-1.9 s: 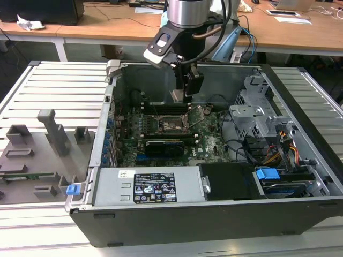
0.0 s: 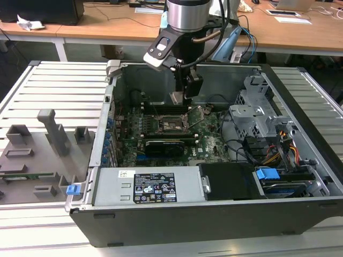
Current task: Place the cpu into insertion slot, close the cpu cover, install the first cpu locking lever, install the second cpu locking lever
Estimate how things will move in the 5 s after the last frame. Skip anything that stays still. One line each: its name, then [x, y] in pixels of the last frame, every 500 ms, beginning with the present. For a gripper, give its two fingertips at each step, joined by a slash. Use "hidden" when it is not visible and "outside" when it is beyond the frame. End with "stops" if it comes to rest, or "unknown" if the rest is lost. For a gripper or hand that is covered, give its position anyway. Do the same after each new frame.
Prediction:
square silver CPU: [179, 98] [179, 99] [179, 100] [178, 100] [178, 101] [178, 101] [177, 103] [176, 106] [176, 107] stops
gripper: [186, 106]/[180, 94] [186, 106]/[180, 95] [185, 107]/[180, 96] [185, 108]/[180, 96] [185, 108]/[179, 97] [185, 109]/[179, 97] [183, 112]/[178, 100] [182, 113]/[177, 101] [182, 115]/[176, 104] stops

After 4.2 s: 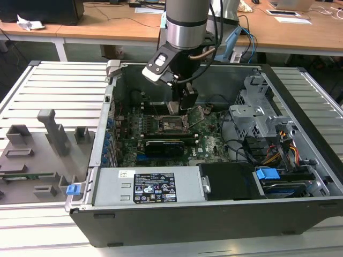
square silver CPU: [175, 108] [175, 109] [174, 110] [174, 111] [174, 112] [174, 115] [174, 117] stops
gripper: [181, 116]/[177, 104] [181, 117]/[178, 105] [180, 118]/[178, 106] [178, 119]/[175, 107] [177, 121]/[175, 109] [177, 124]/[175, 112] [176, 125]/[174, 114] stops

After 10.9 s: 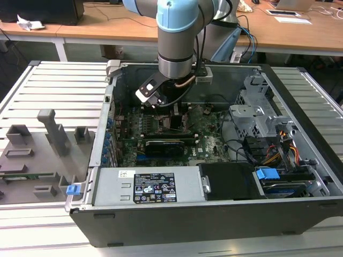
gripper: [174, 131]/[172, 118] [174, 131]/[173, 118] [174, 130]/[173, 119] [174, 131]/[173, 118] [174, 129]/[173, 116] [174, 125]/[173, 118] [174, 122]/[173, 120] stops

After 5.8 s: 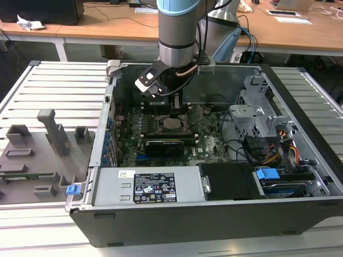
gripper: [174, 118]/[174, 118] [174, 118]/[174, 117] [174, 117]/[174, 117] [174, 116]/[174, 116] [174, 115]/[174, 115] [174, 114]/[174, 114] [175, 113]/[175, 113] [176, 113]/[176, 112] [178, 110]/[178, 110] [181, 110]/[181, 110] [184, 110]/[184, 110]

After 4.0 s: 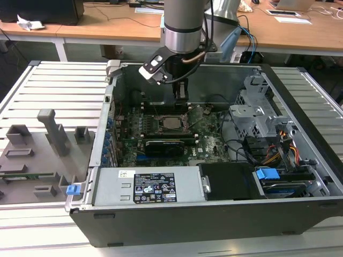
gripper: [178, 110]/[178, 110] [181, 110]/[181, 110] [184, 110]/[184, 110] [186, 110]/[185, 110] [187, 110]/[187, 110] [188, 110]/[188, 110] [189, 110]/[189, 110] [190, 110]/[190, 110] [192, 110]/[192, 110] [193, 110]/[193, 110] [195, 110]/[195, 110]

